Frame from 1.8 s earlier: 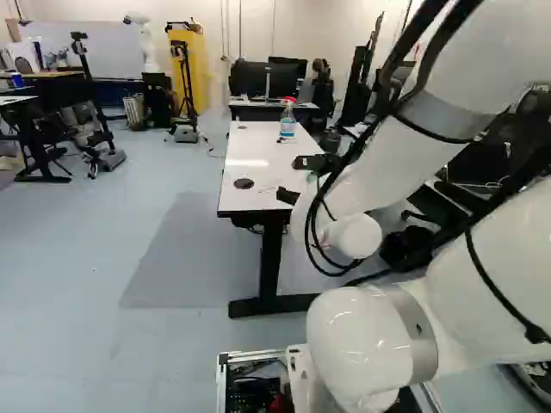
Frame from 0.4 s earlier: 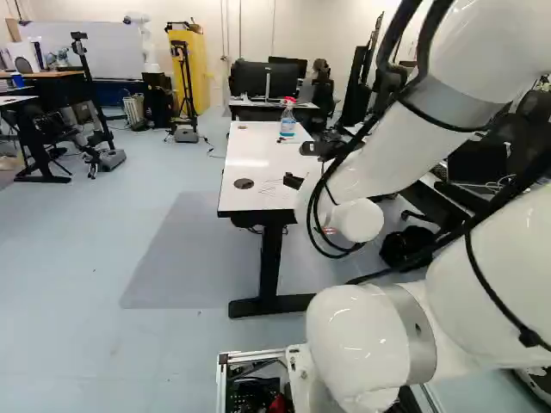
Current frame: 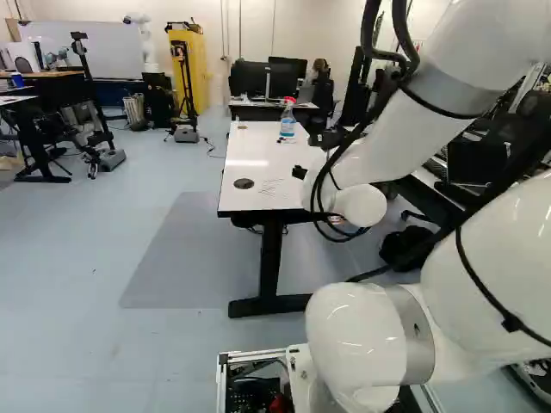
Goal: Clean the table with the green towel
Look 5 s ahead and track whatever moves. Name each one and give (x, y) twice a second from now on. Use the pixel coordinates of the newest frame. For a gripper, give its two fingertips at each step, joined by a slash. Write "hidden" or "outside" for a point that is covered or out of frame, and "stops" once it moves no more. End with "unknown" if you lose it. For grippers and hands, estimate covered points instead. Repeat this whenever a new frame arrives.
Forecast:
robot's right gripper: (299, 168)/(336, 171) (310, 165)/(346, 168) (319, 167)/(354, 171) (322, 171)/(356, 176) (321, 174)/(354, 178) (320, 175)/(352, 177) (319, 176)/(350, 178) (318, 176)/(349, 177) (323, 177)/(341, 178) (331, 178)/(333, 178) (332, 170)/(334, 171)

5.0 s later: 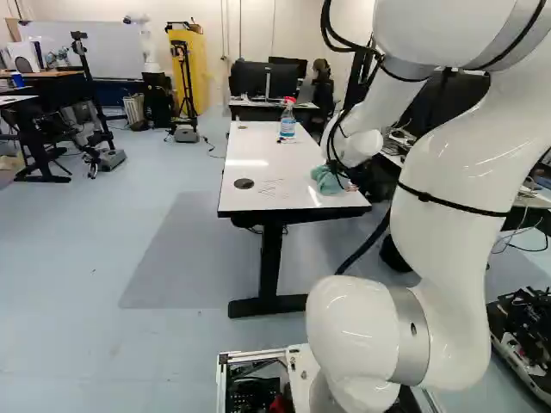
green towel: (330, 180) (329, 176) (328, 172) (324, 166) (317, 161) (309, 157) (302, 155) (297, 154) (290, 154) (285, 155) (284, 159)
robot's right gripper: (332, 170)/(334, 171) (330, 165)/(333, 165) (328, 161)/(330, 161) (323, 156)/(325, 156) (315, 150)/(318, 150) (308, 148)/(310, 148) (301, 145)/(304, 145) (296, 143)/(298, 143) (288, 142)/(291, 142) (284, 145)/(286, 145) (283, 149)/(286, 149)

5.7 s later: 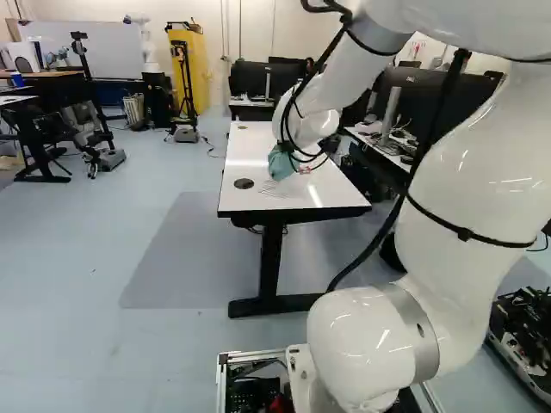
green towel: (282, 163) (282, 171) (282, 178) (282, 182) (282, 185) (282, 187) (282, 188) (282, 188) (284, 187) (280, 184) (274, 181)
robot's right gripper: (283, 150)/(285, 150) (283, 158)/(285, 158) (282, 165)/(284, 165) (282, 169)/(285, 169) (283, 176)/(285, 176) (283, 182)/(285, 182) (284, 186)/(286, 186) (284, 187)/(286, 187) (285, 184)/(287, 184) (284, 178)/(286, 178) (273, 176)/(276, 175)

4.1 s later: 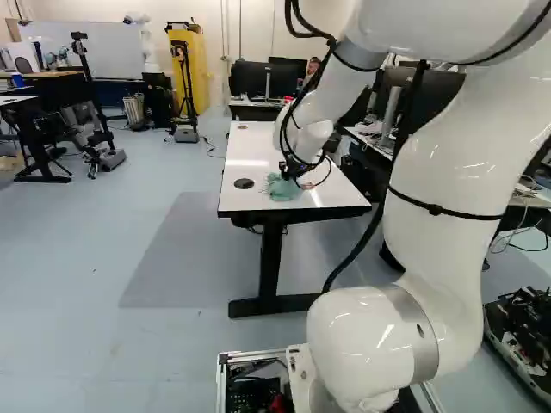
green towel: (284, 187) (279, 184) (273, 181) (269, 184) (266, 187) (270, 191) (282, 193) (291, 192) (290, 188) (290, 183) (283, 182)
robot's right gripper: (285, 183)/(288, 183) (282, 177)/(284, 177) (271, 176)/(273, 175) (261, 177)/(263, 177) (259, 183)/(261, 183) (268, 188)/(271, 188) (282, 191)/(284, 191) (293, 189)/(295, 189) (296, 183)/(299, 183) (292, 177)/(294, 177) (281, 176)/(283, 176)

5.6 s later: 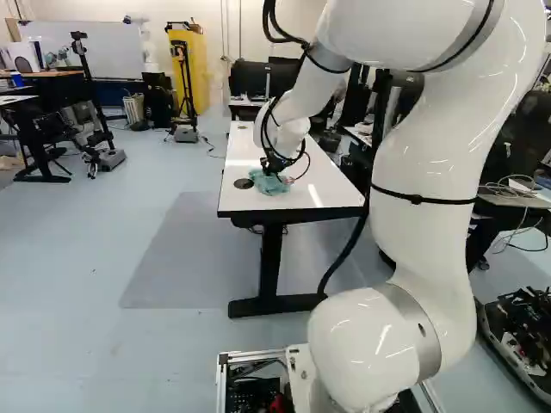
green towel: (269, 182) (266, 186) (273, 190) (283, 191) (292, 190) (292, 192) (292, 193) (293, 195) (293, 197) stops
robot's right gripper: (267, 177)/(269, 177) (263, 183)/(265, 183) (271, 188)/(274, 188) (284, 189)/(287, 189) (292, 185)/(295, 185) (292, 182)/(294, 182) (293, 184)/(296, 184) (293, 186)/(295, 186) stops

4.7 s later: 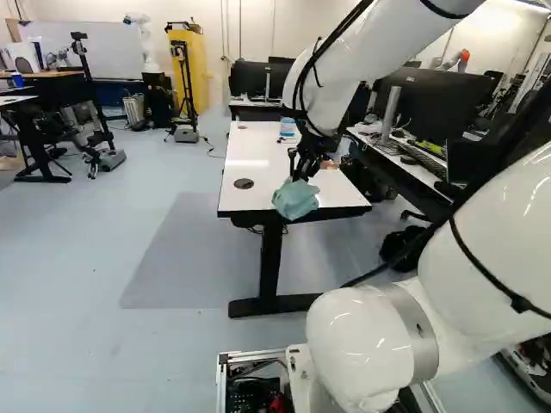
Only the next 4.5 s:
green towel: (295, 199) (296, 198) (305, 188) (315, 181) (325, 176) (335, 173) (338, 169) (337, 179) stops
robot's right gripper: (294, 188)/(297, 189) (295, 188)/(298, 188) (304, 179)/(307, 179) (312, 171)/(315, 171) (323, 169)/(326, 169) (334, 166)/(337, 167) (337, 162)/(340, 162) (335, 161)/(343, 163) (324, 155)/(357, 163) (324, 155)/(356, 163)

